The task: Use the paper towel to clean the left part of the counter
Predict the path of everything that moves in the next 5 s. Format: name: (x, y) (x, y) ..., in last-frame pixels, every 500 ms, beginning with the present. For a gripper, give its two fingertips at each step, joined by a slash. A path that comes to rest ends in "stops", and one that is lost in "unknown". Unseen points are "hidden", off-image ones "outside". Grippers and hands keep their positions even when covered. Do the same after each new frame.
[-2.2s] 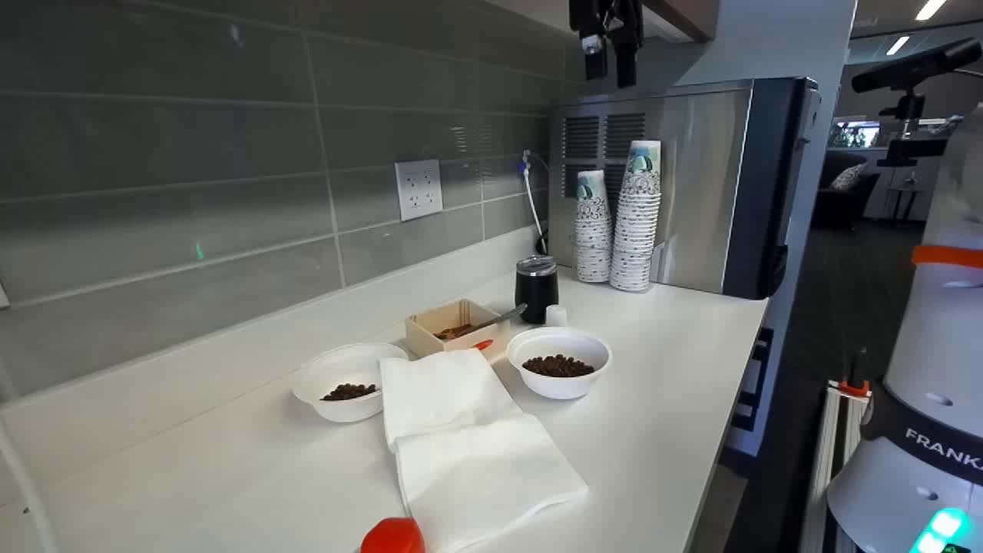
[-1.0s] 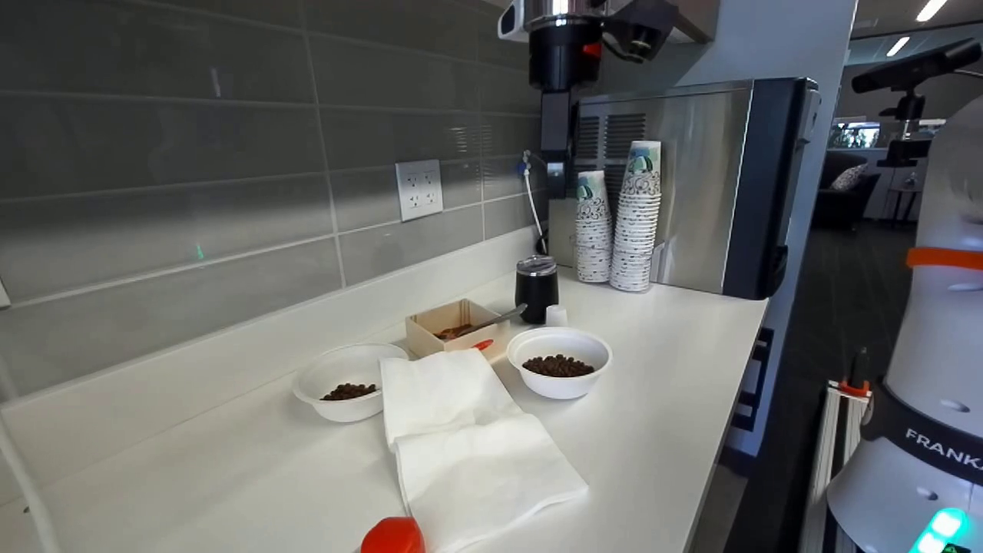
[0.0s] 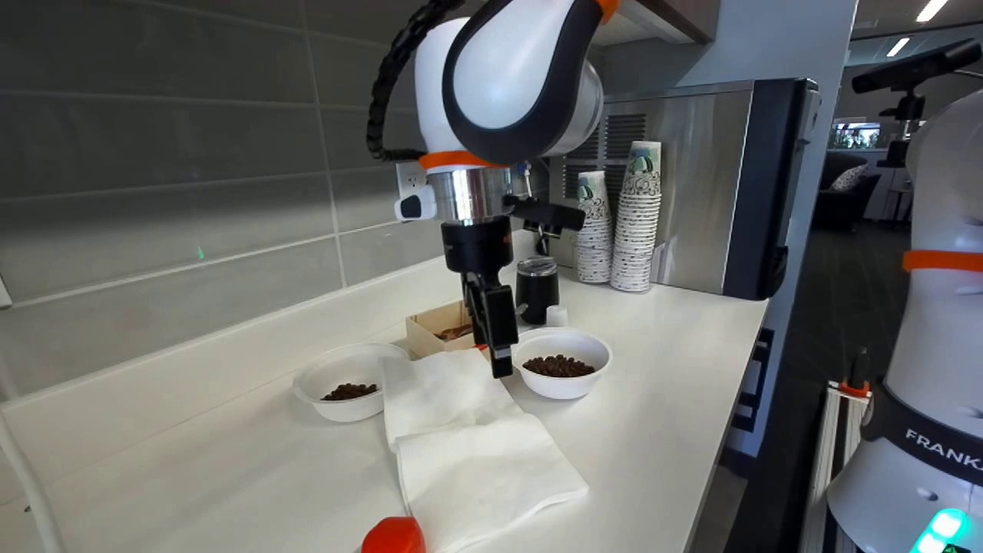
white paper towel: (468, 442) (468, 442) (468, 442) (468, 442) (461, 442) (464, 433) (480, 399) (520, 333) (578, 276) (611, 250) (618, 292)
gripper: (482, 341)/(502, 371) (471, 377)/(492, 406) (475, 403)/(496, 433) (474, 414)/(495, 444) (475, 425)/(484, 438) (481, 422)/(483, 424) (491, 372)/(493, 374) (534, 305)/(535, 306) (608, 254)/(607, 254) (637, 228)/(634, 228) (635, 274)/(633, 275)

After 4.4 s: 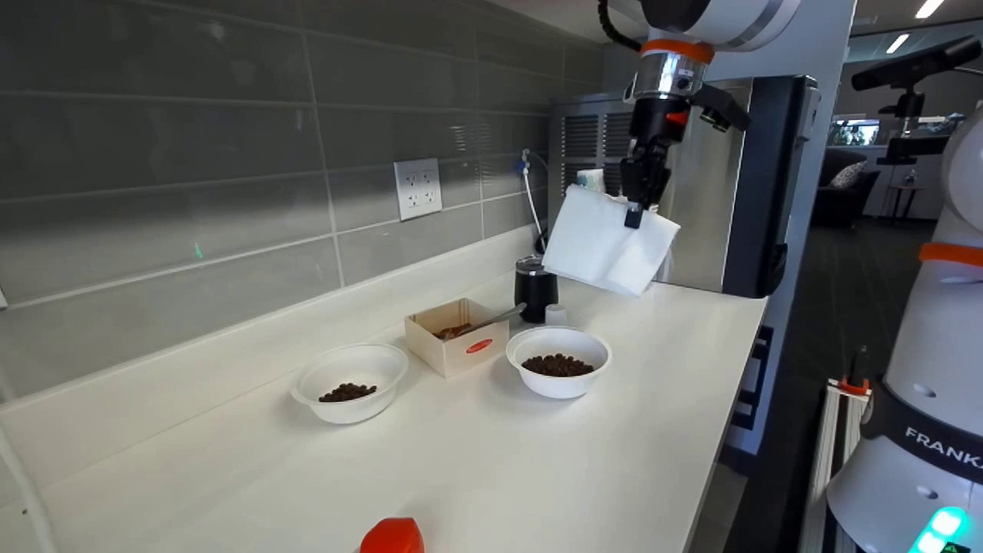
white paper towel: (610, 241) (616, 283) (627, 316) (645, 331) (658, 322) (653, 311) (615, 315) (628, 313) (627, 307) (603, 306) (604, 314)
gripper: (634, 229)/(633, 229) (635, 262)/(633, 263) (643, 313)/(640, 314) (651, 341)/(648, 342) (685, 334)/(682, 335) (659, 310)/(656, 311) (611, 322)/(608, 323) (633, 319)/(630, 321) (638, 310)/(635, 311) (597, 315)/(594, 316) (622, 325)/(619, 326)

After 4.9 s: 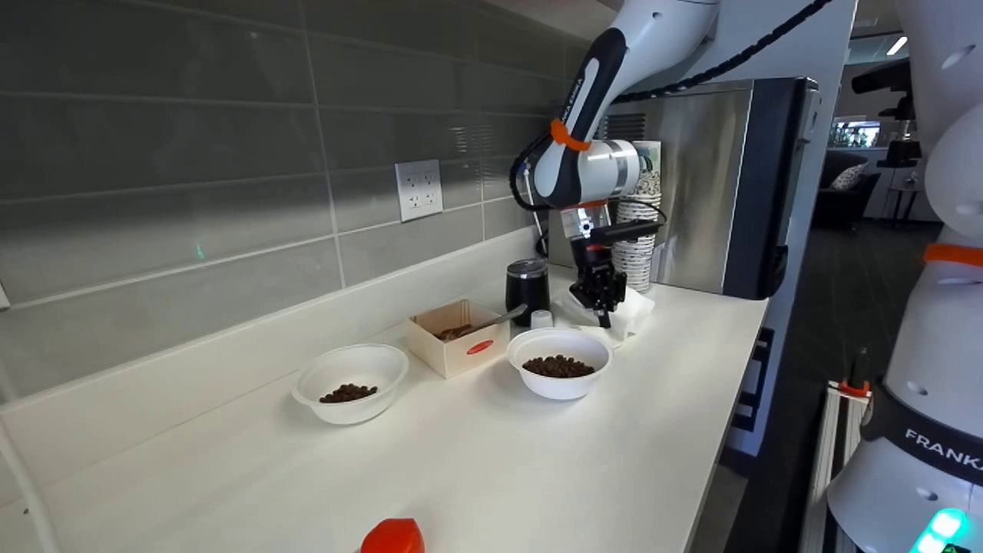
white paper towel: (605, 315) (601, 313) (597, 310) (600, 312) (626, 327) (651, 342) (683, 347) (713, 342) (720, 330) (713, 318) (676, 312)
gripper: (609, 324)/(606, 325) (638, 320)/(636, 321) (624, 307)/(622, 309) (595, 316)/(593, 317) (609, 333)/(606, 334) (644, 352)/(641, 353) (694, 360)/(690, 361) (726, 351)/(722, 352) (729, 341)/(725, 341) (724, 326)/(720, 327) (683, 321)/(679, 322)

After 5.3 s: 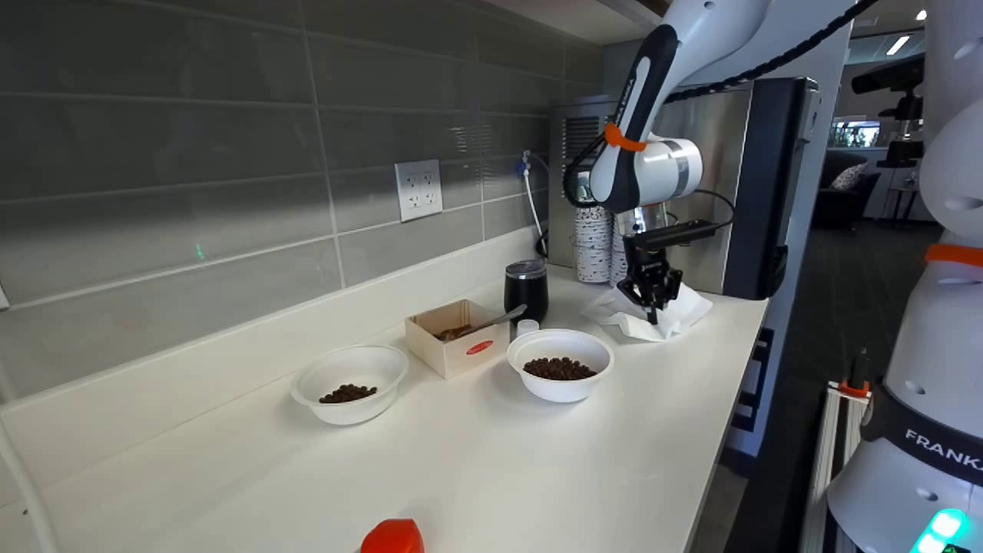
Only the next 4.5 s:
white paper towel: (650, 312) (641, 321) (636, 306) (630, 290) (625, 273) (568, 320) (510, 367) (502, 428) (481, 453) (484, 457)
gripper: (657, 321)/(654, 322) (647, 328)/(644, 329) (680, 336)/(677, 338) (681, 298)/(678, 300) (644, 260)/(641, 261) (574, 266)/(571, 268) (529, 331)/(528, 333) (519, 392)/(519, 394) (493, 421)/(494, 423) (488, 402)/(496, 416)

